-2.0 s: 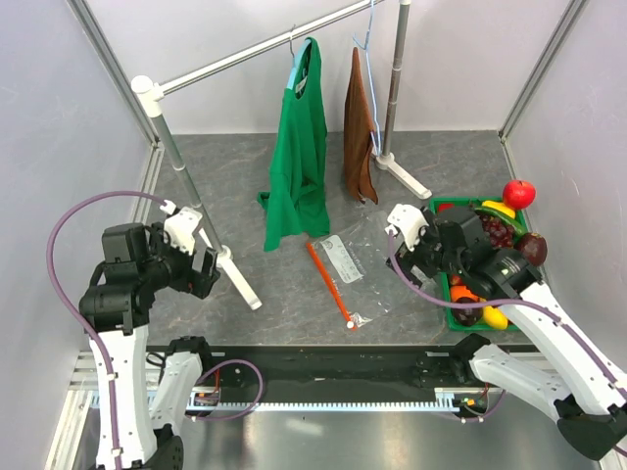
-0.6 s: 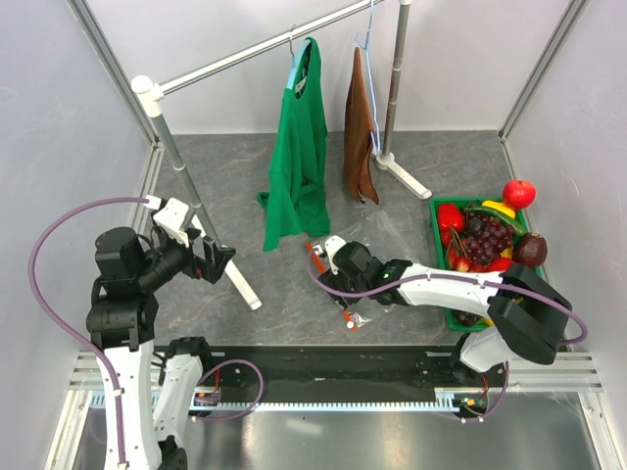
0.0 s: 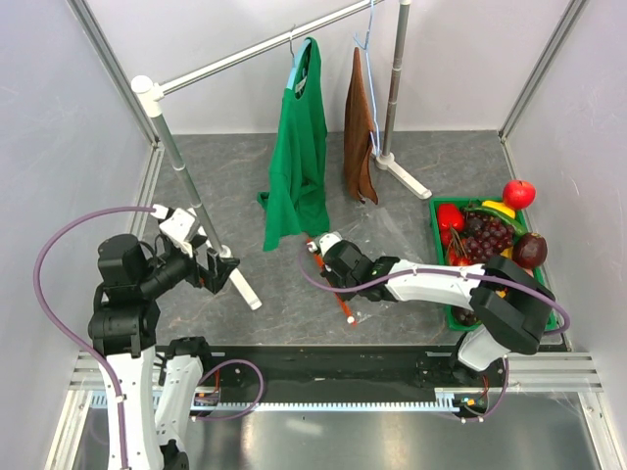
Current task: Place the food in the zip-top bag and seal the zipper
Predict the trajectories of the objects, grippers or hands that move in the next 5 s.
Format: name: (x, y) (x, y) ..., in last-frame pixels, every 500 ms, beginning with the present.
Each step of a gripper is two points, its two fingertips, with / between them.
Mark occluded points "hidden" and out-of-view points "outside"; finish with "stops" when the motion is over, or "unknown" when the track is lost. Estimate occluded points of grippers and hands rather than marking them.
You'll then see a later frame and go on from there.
clear zip-top bag with orange zipper: (362, 265) (346, 252) (345, 253) (355, 258) (352, 264) (343, 276) (343, 280) (345, 280) (343, 274) (345, 276) (342, 271)
robot's left gripper: (209, 237)/(238, 257) (228, 256)/(247, 289) (258, 262)/(264, 297) (317, 301)/(313, 327) (335, 270)/(338, 291) (336, 261)/(340, 283) (344, 268)/(347, 290) (344, 280)/(344, 280) (341, 264)/(341, 264) (347, 266)/(347, 266) (342, 256)/(342, 256)
robot's right gripper: (338, 288)/(338, 288) (346, 268)/(346, 268) (364, 272)/(364, 272) (377, 277)/(377, 277) (365, 278)/(365, 278) (366, 278)/(366, 278) (364, 277)/(364, 277) (361, 279)/(361, 276) (372, 291)/(367, 266) (361, 287)/(356, 268) (363, 287)/(363, 285)

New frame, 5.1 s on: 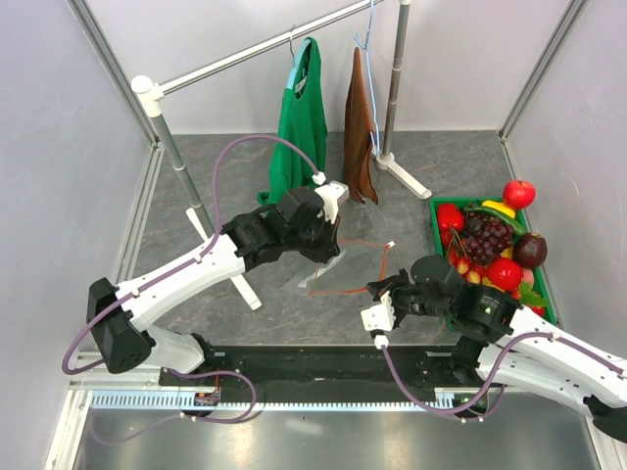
clear zip-top bag with orange zipper: (341, 270) (342, 269) (336, 270) (331, 264) stops
green shirt on hanger: (297, 156) (298, 149) (298, 148) (298, 136) (301, 128) stops
robot's left gripper: (339, 253)/(339, 253) (316, 233)/(316, 233) (313, 235)/(313, 235) (313, 236)/(313, 236) (321, 230)/(321, 230) (321, 234)/(321, 234) stops
robot's right gripper: (367, 286)/(367, 286) (388, 286)/(388, 286) (379, 285)/(379, 285) (373, 288)/(374, 254) (397, 236)/(426, 207) (426, 233)/(459, 220) (508, 177)/(546, 179) (513, 179)/(549, 184) (509, 186)/(543, 190) (507, 188)/(540, 193) (505, 193)/(532, 199)

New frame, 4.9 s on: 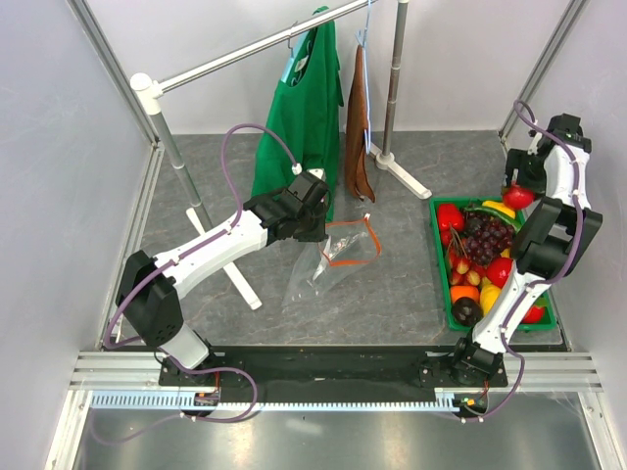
clear zip-top bag with orange zipper: (331, 260) (330, 261) (328, 261) (325, 263) (320, 263) (317, 263) (317, 263) (328, 255) (338, 252) (342, 253) (343, 253)
red apple: (518, 195) (508, 182) (400, 201) (359, 236) (332, 260) (324, 265) (326, 265) (335, 261) (336, 262) (333, 268) (333, 270)
robot's left gripper: (324, 236)/(324, 236) (325, 237)/(325, 237) (324, 240)/(324, 240) (329, 243)/(329, 243) (330, 242)/(330, 242) (329, 244)/(329, 244) (329, 242)/(329, 242) (318, 233)/(318, 233) (310, 221)/(310, 221) (317, 229)/(317, 229) (320, 229)/(320, 229)
robot's right gripper: (505, 194)/(534, 199) (495, 179)/(520, 185) (389, 204)/(405, 195) (348, 248)/(363, 236) (346, 249)/(366, 235) (372, 266)/(390, 268) (360, 268)/(368, 270) (364, 254)/(364, 254) (372, 247)/(372, 247) (388, 236)/(414, 227) (473, 259)/(512, 250)

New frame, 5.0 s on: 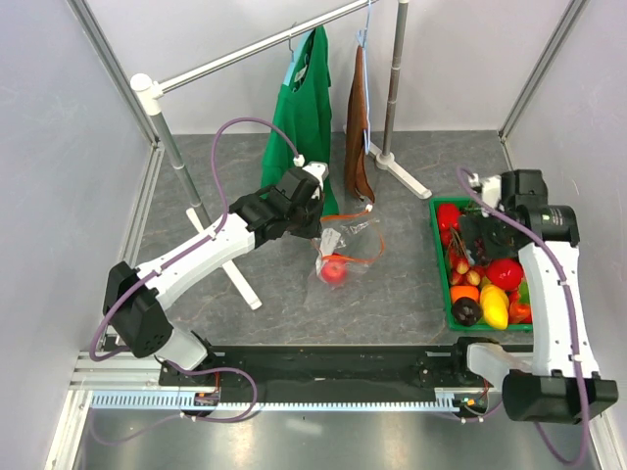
dark maroon fruit with yellow top: hidden hidden (530, 250) (530, 250) (529, 251) (526, 240) (488, 206) (368, 196) (352, 234) (353, 254) (353, 258)
robot's right gripper: (473, 260)/(512, 250) (498, 276)/(541, 271) (518, 266)/(561, 264) (522, 248)/(561, 252) (515, 250)/(550, 256) (514, 258)/(544, 262) (473, 201)/(499, 200) (346, 215)/(361, 197) (346, 244)/(363, 220) (368, 230)/(391, 204) (455, 251)/(478, 228)

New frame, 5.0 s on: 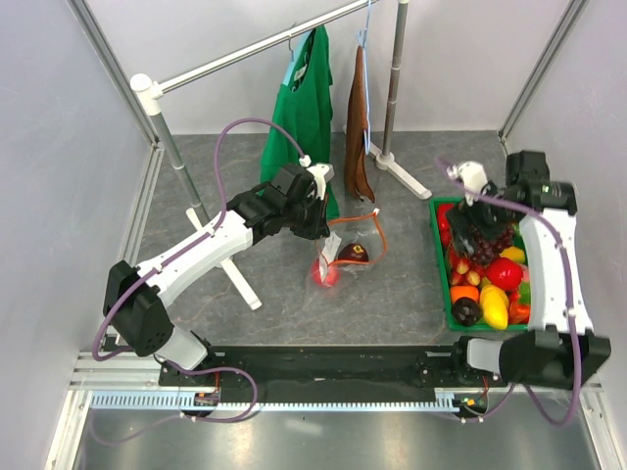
robot's right gripper: (455, 245)/(479, 224) (457, 313)/(468, 282) (459, 316)/(468, 289) (456, 317)/(462, 293) (457, 320)/(464, 293) (458, 316)/(462, 301) (446, 309)/(457, 278) (459, 321)/(469, 291) (459, 326)/(468, 296) (460, 323)/(468, 299) (459, 315)/(464, 300)

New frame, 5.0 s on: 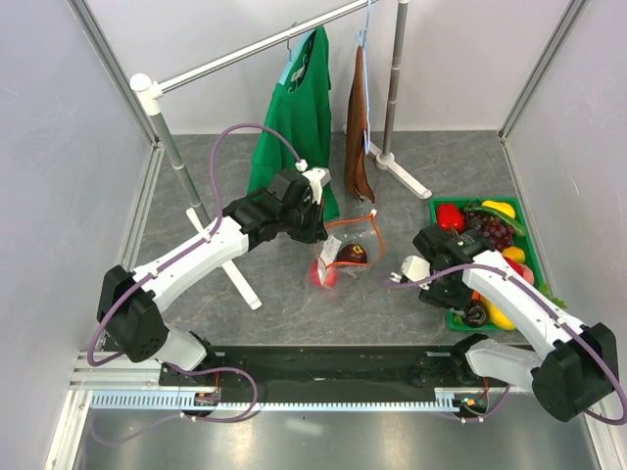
clear zip-top bag with orange zipper: (345, 255) (345, 255) (345, 255) (345, 255) (345, 255) (345, 255) (344, 258) (343, 259) (346, 251) (350, 240) (348, 248)
red apple: (324, 274) (324, 274) (324, 274) (324, 274) (324, 274) (324, 274) (322, 274) (321, 274) (335, 272) (356, 269) (338, 278)
dark maroon fruit with yellow top: (352, 258) (352, 258) (352, 258) (352, 258) (353, 259) (353, 259) (351, 260) (350, 259) (358, 250) (370, 239) (350, 250)
dark purple round fruit: (474, 313) (473, 313) (474, 313) (472, 311) (446, 277) (387, 239) (363, 246) (349, 257) (355, 255) (370, 250) (360, 260)
robot's left gripper: (326, 236)/(326, 236) (326, 236)/(326, 236) (326, 236)/(326, 236) (326, 236)/(326, 236) (327, 238)/(327, 238) (328, 238)/(328, 238) (328, 238)/(328, 238) (328, 238)/(328, 238) (328, 238)/(328, 238) (323, 215)/(323, 215) (320, 222)/(320, 222)
robot's right gripper: (460, 315)/(465, 300) (460, 322)/(471, 291) (466, 327)/(478, 299) (466, 324)/(476, 301) (437, 285)/(450, 263) (381, 239)/(394, 219) (349, 254)/(364, 229) (381, 239)/(406, 227) (369, 259)/(382, 260) (377, 225)/(377, 225) (391, 242)/(396, 240)

